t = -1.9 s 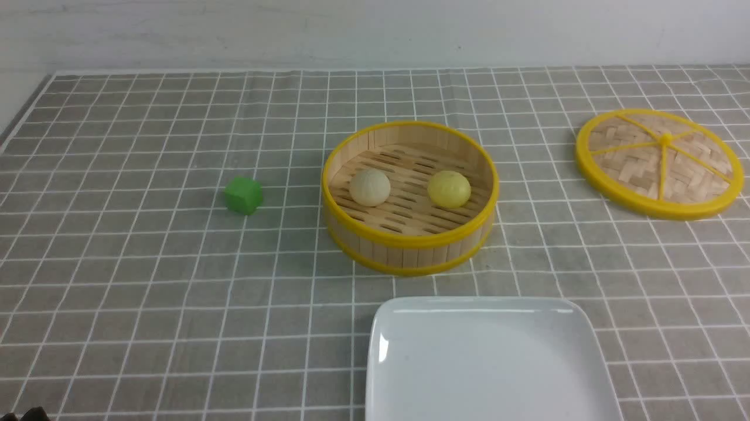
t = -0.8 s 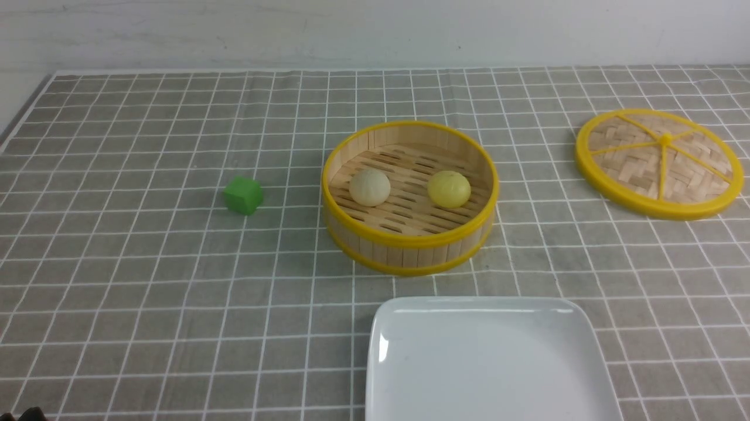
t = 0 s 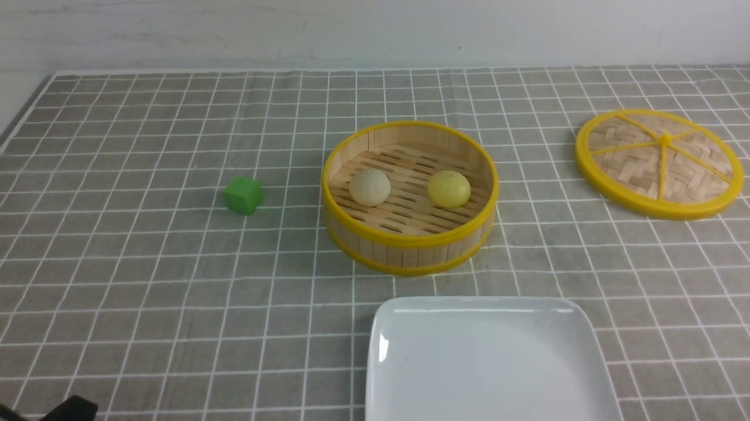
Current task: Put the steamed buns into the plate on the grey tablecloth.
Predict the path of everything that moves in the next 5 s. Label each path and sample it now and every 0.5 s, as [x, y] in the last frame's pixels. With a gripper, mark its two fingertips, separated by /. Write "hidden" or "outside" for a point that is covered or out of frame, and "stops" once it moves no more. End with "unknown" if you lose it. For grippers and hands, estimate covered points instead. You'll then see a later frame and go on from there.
yellow steamed bun: [449, 189] [449, 189] [449, 189] [449, 189] [449, 189] [461, 192] [508, 248] [517, 396] [498, 413] stops
robot's left gripper: outside/[77, 411] [76, 402]/[79, 384] [136, 417]/[136, 417] [152, 405]/[164, 399] [144, 404]/[171, 390] [144, 404]/[171, 390] [142, 388]/[168, 374] [143, 382]/[169, 370] [173, 271]/[199, 260] [336, 185]/[365, 180] [342, 172]/[378, 173]
robot's right gripper: outside outside [644, 314]/[646, 314] [483, 203]/[492, 202] [432, 182]/[462, 173] [446, 169]/[448, 168] [524, 280]/[527, 278] [504, 391]/[530, 374] [607, 319]/[616, 311] outside outside

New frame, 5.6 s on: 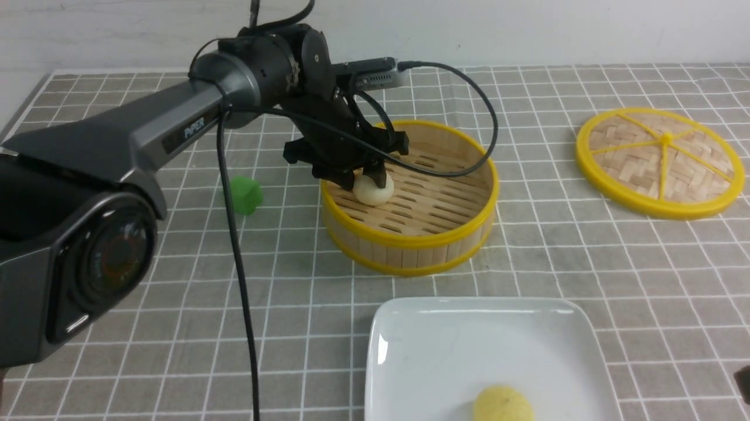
white steamed bun: [373, 187] [395, 256] [418, 326] [434, 383] [426, 390] [418, 396] stops
robot's left gripper: [354, 182]/[383, 181] [378, 122]/[381, 122] [437, 348]/[440, 349] [422, 367]/[448, 375] [408, 298]/[453, 313] [380, 263]/[380, 263] [377, 264]/[378, 265] [372, 267]/[374, 268] [357, 238]/[359, 239] [176, 158]/[180, 160] [18, 353]/[21, 355]
robot's right gripper: [745, 384]/[747, 383] [744, 388]/[746, 386] [744, 391]/[748, 390] outside outside outside outside outside outside outside outside

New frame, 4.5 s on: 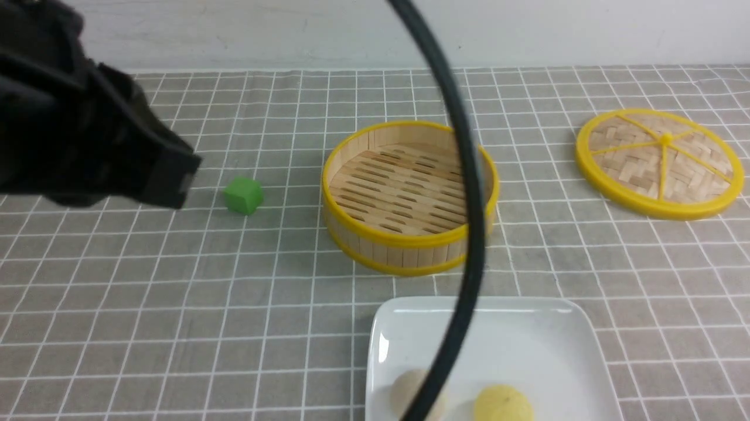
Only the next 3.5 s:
robot's left gripper: [176, 158]/[180, 160] [18, 353]/[21, 355] [160, 363]/[162, 364] [142, 379]/[145, 380] [32, 414]/[39, 413] outside stops

